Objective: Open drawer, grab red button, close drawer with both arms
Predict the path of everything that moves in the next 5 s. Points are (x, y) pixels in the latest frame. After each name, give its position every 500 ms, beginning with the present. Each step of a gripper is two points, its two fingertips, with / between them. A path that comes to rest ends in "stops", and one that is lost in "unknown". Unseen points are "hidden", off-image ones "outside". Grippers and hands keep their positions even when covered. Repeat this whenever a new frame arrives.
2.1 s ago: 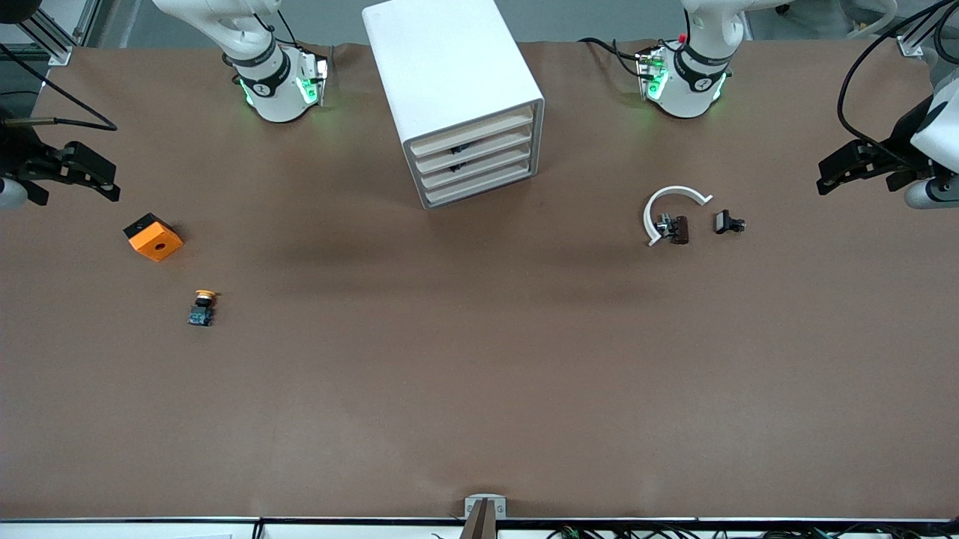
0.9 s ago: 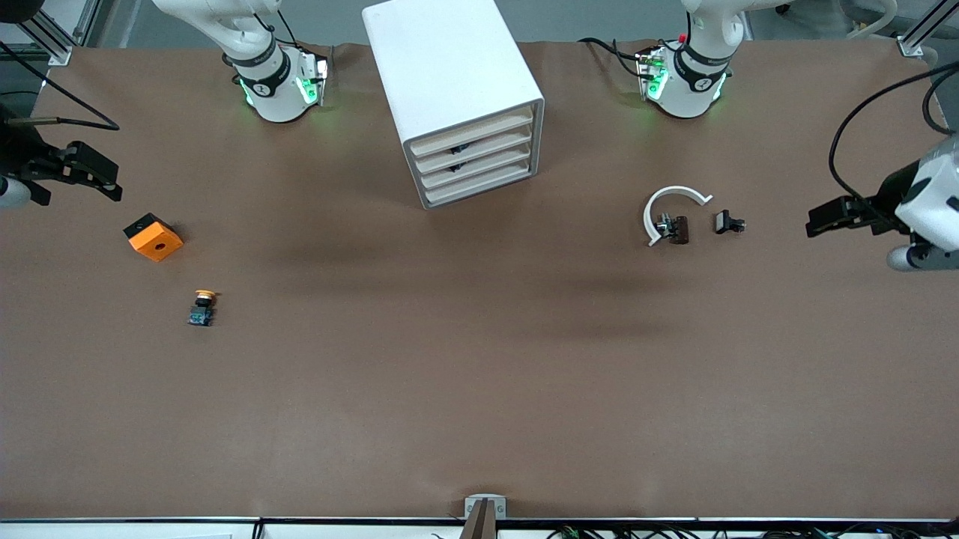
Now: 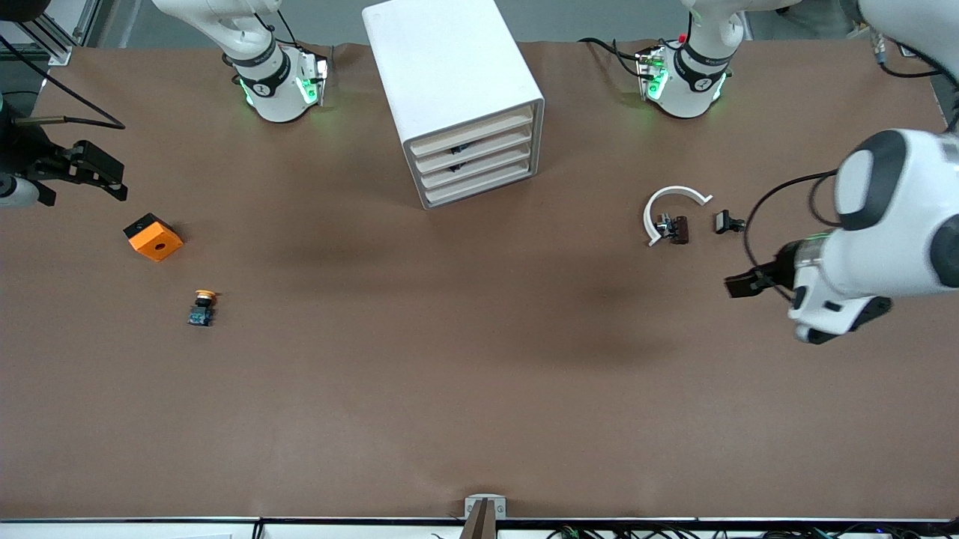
robot's left gripper: (730, 283)/(775, 261) (688, 292)/(717, 254) (662, 282)/(676, 236) (629, 252)/(635, 207) (580, 213)/(590, 175) (551, 199)/(561, 167) (528, 182)/(537, 153) (511, 173)/(514, 144) (497, 168)/(500, 140) (488, 159)/(489, 136) (485, 146)/(485, 141)
robot's right gripper: (56, 200)/(122, 195) (58, 200)/(124, 195) (73, 200)/(139, 193) (113, 199)/(178, 188) (157, 190)/(220, 186) (229, 178)/(290, 180) (282, 177)/(340, 182) (336, 154)/(393, 158) (406, 152)/(460, 156) (405, 171)/(457, 178) (381, 186)/(428, 206)

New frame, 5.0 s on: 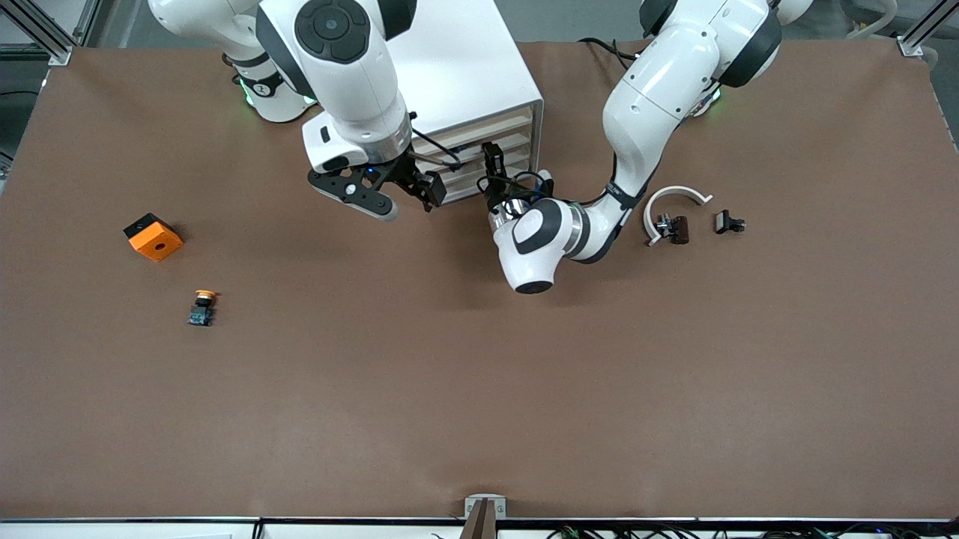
white cabinet drawer: (465, 127) (468, 136) (475, 154) (482, 170) (485, 178) stops
red push button: hidden hidden (478, 172) (485, 188) (489, 196) (489, 196) (489, 196) (489, 196) (483, 196) (440, 194) (397, 192)
robot's left gripper: (485, 146)/(485, 141) (488, 152)/(488, 148) (504, 182)/(504, 178) (508, 198)/(508, 194) (512, 221)/(510, 205) (537, 266)/(537, 234) (597, 307)/(598, 271) (663, 324)/(662, 278) (725, 318)/(728, 265) (782, 272)/(800, 220) (814, 243)/(857, 207)
robot's right gripper: (381, 186)/(428, 206) (390, 182)/(426, 214) (387, 187)/(422, 221) (419, 171)/(454, 203) (454, 162)/(485, 194) (458, 172)/(488, 202) (464, 183)/(493, 213) (467, 189)/(490, 214) (472, 196)/(485, 210) (473, 189)/(486, 203) (434, 178)/(451, 191)

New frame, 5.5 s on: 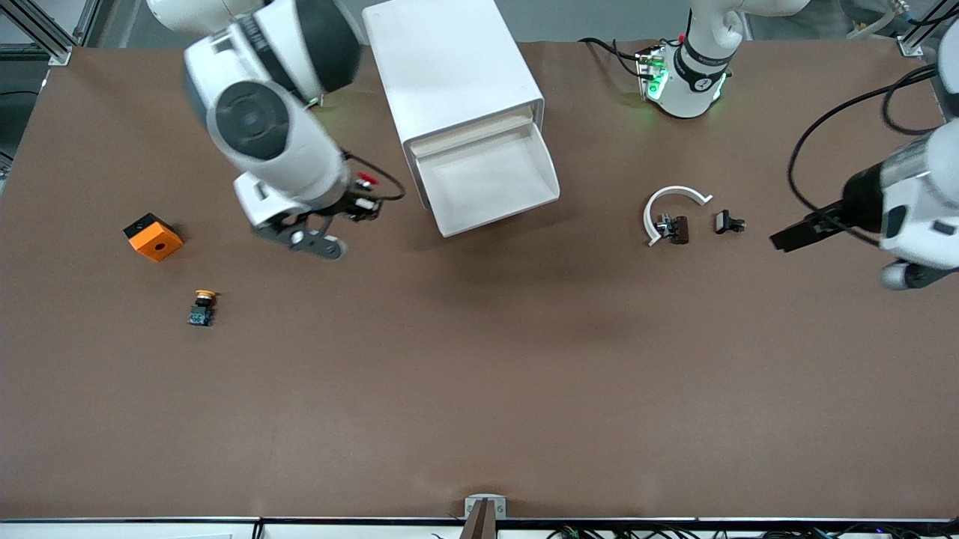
white cabinet drawer: (485, 178) (485, 178) (485, 178) (485, 178) (485, 178) (485, 178) (485, 178) (484, 175) (483, 173) (479, 163) (473, 149)
red push button: (358, 190) (316, 233) (273, 275) (230, 318) (235, 316) (240, 312) stops
robot's left gripper: (778, 243)/(828, 217) (683, 282)/(735, 266) (651, 295)/(702, 283) (572, 296)/(619, 290) (539, 275)/(583, 273) (510, 240)/(551, 235) (499, 230)/(539, 222) (495, 230)/(535, 221) (488, 224)/(528, 215) (481, 214)/(521, 206) (474, 198)/(513, 190)
robot's right gripper: (343, 205)/(364, 212) (258, 269)/(280, 271) (229, 311)/(249, 312) (214, 333)/(234, 332) (220, 326)/(239, 324) (227, 321)/(247, 319) (204, 325)/(247, 320) (168, 293)/(216, 290) (115, 243)/(172, 241) (52, 196)/(119, 197) (48, 195)/(114, 196)

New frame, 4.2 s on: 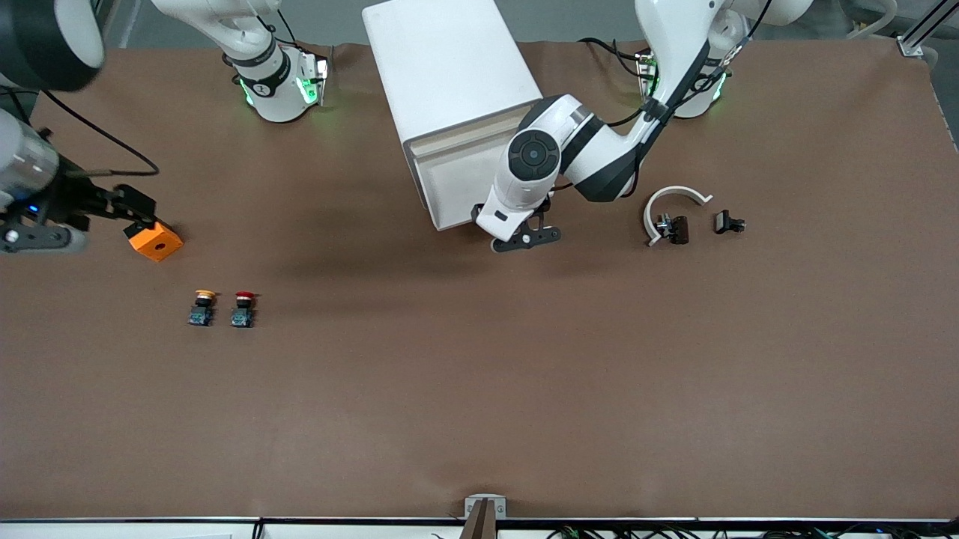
white cabinet drawer: (482, 172) (477, 158) (472, 145) (467, 133) stops
robot's left gripper: (486, 221)/(526, 213) (478, 209)/(517, 200) (472, 194)/(511, 186) (463, 178)/(500, 167) (460, 171)/(498, 160) (459, 188)/(497, 176) (538, 280)/(575, 259) (635, 328)/(671, 301) (747, 308)/(789, 282) (789, 259)/(838, 235) (827, 251)/(880, 232)
robot's right gripper: (89, 225)/(151, 224) (49, 194)/(117, 195) (39, 197)/(106, 199) (51, 210)/(117, 210) (72, 207)/(132, 205) (61, 198)/(123, 197) stops

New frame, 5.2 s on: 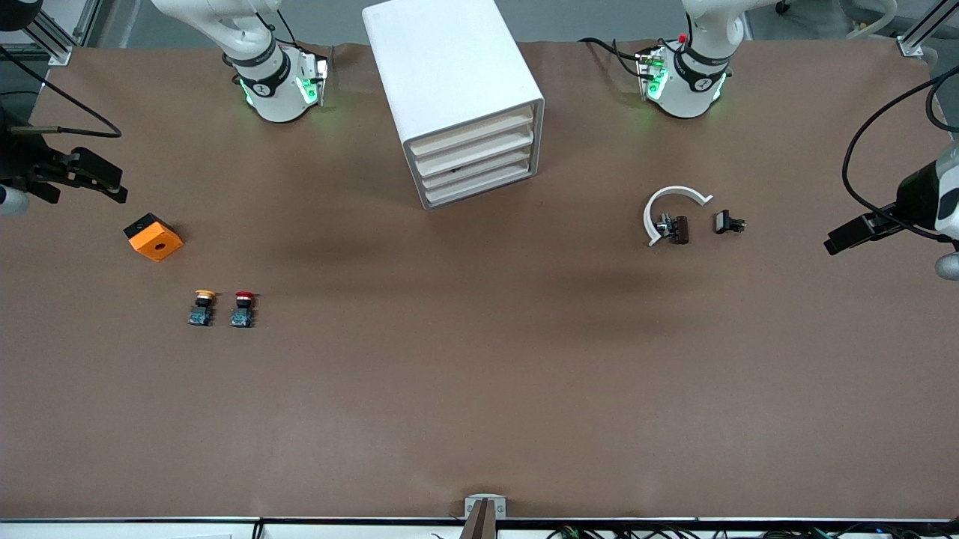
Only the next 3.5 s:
robot's left gripper: (830, 249)/(884, 230) (831, 221)/(892, 206) (834, 199)/(900, 192) (807, 193)/(867, 189) (796, 188)/(856, 185) (787, 188)/(850, 186) (799, 191)/(862, 187) (799, 191)/(861, 188)

